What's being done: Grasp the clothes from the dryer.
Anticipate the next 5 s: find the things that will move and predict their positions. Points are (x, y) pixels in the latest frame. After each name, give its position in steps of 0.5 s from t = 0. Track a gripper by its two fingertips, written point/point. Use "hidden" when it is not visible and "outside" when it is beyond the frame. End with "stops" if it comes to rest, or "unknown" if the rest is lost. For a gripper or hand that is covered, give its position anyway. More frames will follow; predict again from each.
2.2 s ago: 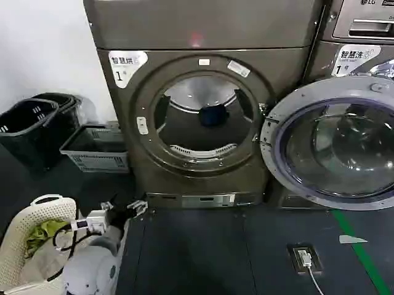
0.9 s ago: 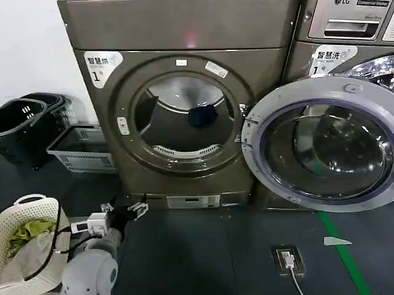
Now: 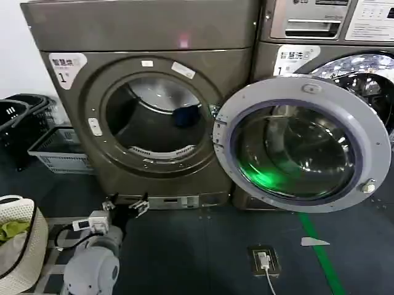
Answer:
dark blue cloth: (187, 116) (182, 116) (182, 119) (182, 123) (181, 128) (180, 134) (180, 137) hidden hidden hidden hidden
black two-finger gripper: (117, 194)/(147, 193) (118, 193)/(148, 193) (121, 194)/(151, 195) (122, 195)/(151, 196) (121, 196)/(151, 196) (121, 196)/(151, 196) (122, 196)/(152, 196) stops

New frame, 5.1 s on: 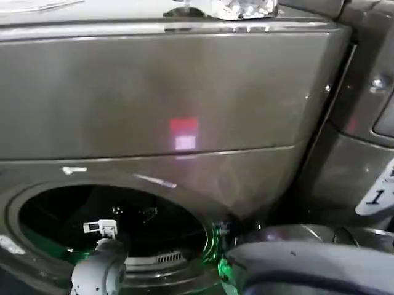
black two-finger gripper: (125, 197)/(154, 197) (132, 193)/(159, 193) (138, 178)/(162, 179) (137, 174)/(159, 175) (136, 170)/(156, 171) (135, 168)/(152, 169) (136, 169)/(148, 170) (137, 170)/(144, 171) (133, 170)/(137, 170) (127, 170)/(131, 171) (125, 173)/(129, 173)

